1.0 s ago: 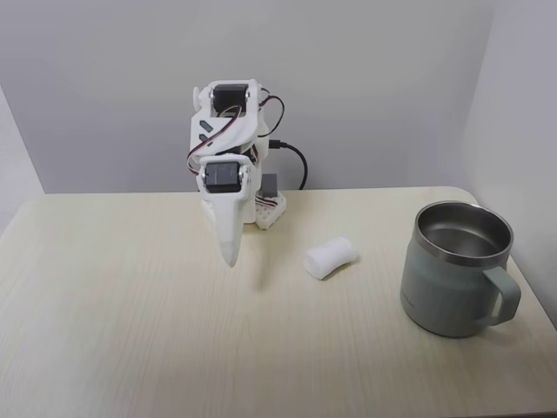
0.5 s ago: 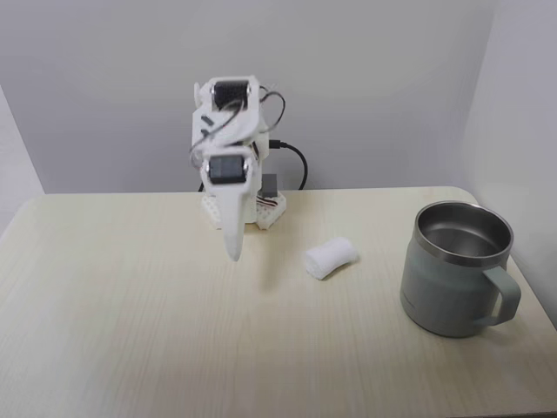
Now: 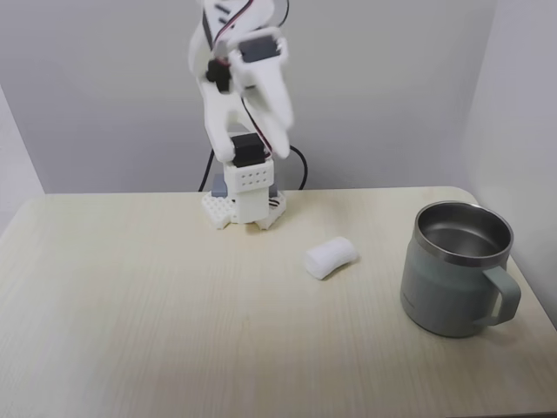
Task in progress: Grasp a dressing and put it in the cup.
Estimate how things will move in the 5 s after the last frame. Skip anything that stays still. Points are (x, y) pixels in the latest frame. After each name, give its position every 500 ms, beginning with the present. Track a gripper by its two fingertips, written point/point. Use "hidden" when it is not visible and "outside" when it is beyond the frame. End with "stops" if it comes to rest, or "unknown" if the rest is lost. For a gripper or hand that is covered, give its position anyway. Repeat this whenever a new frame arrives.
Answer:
white gauze roll: (331, 258) (331, 258) (331, 258) (332, 260) (335, 262) (334, 261) (342, 233) (355, 189) (389, 153) (441, 174) (462, 207)
white robot gripper: (289, 127)/(284, 157) (346, 193)/(315, 192) (366, 254)/(326, 232) (369, 278)/(326, 250) (363, 276)/(327, 252) (343, 268)/(329, 252) (346, 239)/(335, 226) (359, 194)/(345, 184) (397, 156)/(378, 149) (450, 177)/(428, 172) (482, 208)/(447, 204)

